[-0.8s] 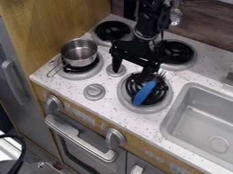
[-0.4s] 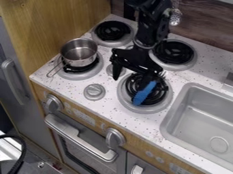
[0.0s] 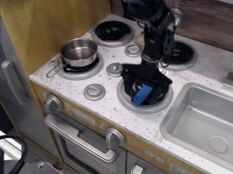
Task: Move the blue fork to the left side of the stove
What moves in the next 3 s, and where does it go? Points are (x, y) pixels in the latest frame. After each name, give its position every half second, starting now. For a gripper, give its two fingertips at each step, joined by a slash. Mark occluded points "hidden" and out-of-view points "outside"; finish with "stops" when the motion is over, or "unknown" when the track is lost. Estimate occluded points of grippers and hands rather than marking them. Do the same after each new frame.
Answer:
blue-handled fork: (149, 89) (152, 90) (150, 80) (138, 55) (122, 45) (118, 50) (114, 54)
black robot gripper: (127, 93)/(151, 103) (133, 100)/(152, 107) (134, 93)/(150, 98) (124, 68)/(137, 72) (106, 57)/(120, 61) (98, 55)/(116, 61) (90, 54)/(112, 60)

